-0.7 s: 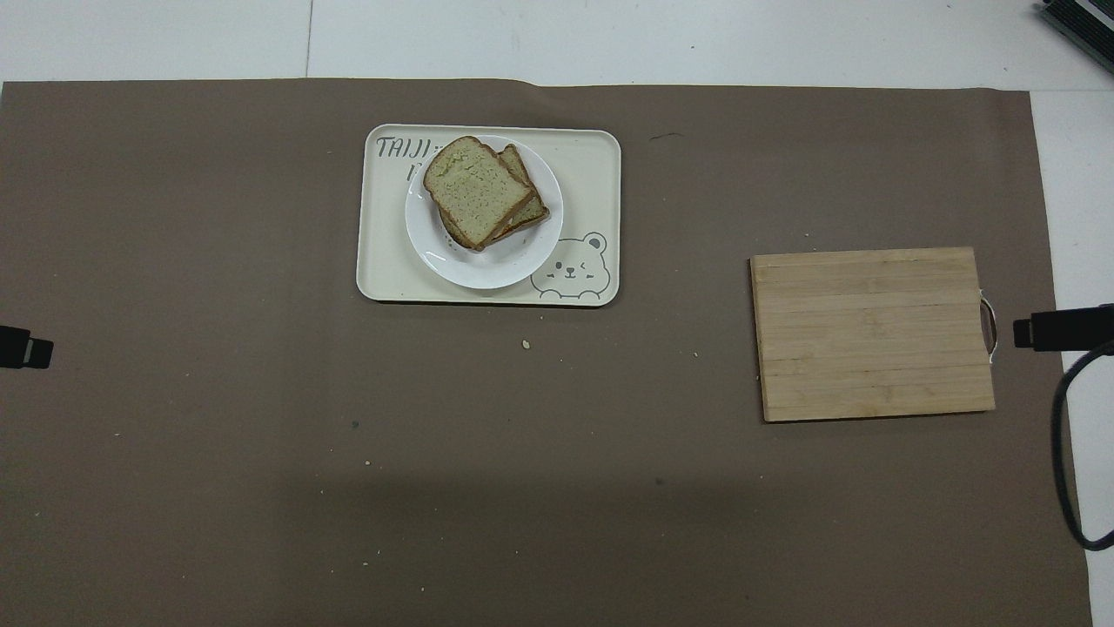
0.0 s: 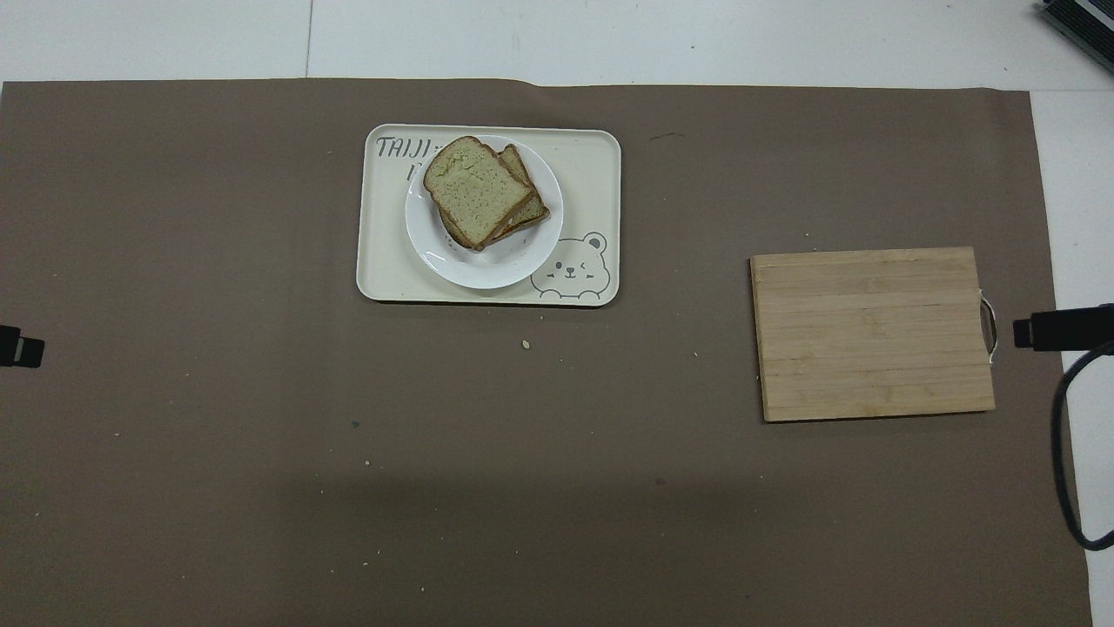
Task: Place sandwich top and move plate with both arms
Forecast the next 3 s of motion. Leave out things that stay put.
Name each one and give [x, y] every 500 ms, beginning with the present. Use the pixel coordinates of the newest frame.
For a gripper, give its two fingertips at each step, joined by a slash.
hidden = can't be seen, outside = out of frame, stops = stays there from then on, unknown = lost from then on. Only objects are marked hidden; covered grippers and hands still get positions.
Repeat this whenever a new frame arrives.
right gripper: [1015, 324]/[1015, 343] [1015, 324]/[1015, 343] [1015, 324]/[1015, 343] [1015, 324]/[1015, 343] [1011, 322]/[1011, 341] [990, 310]/[990, 330] [989, 305]/[990, 324]

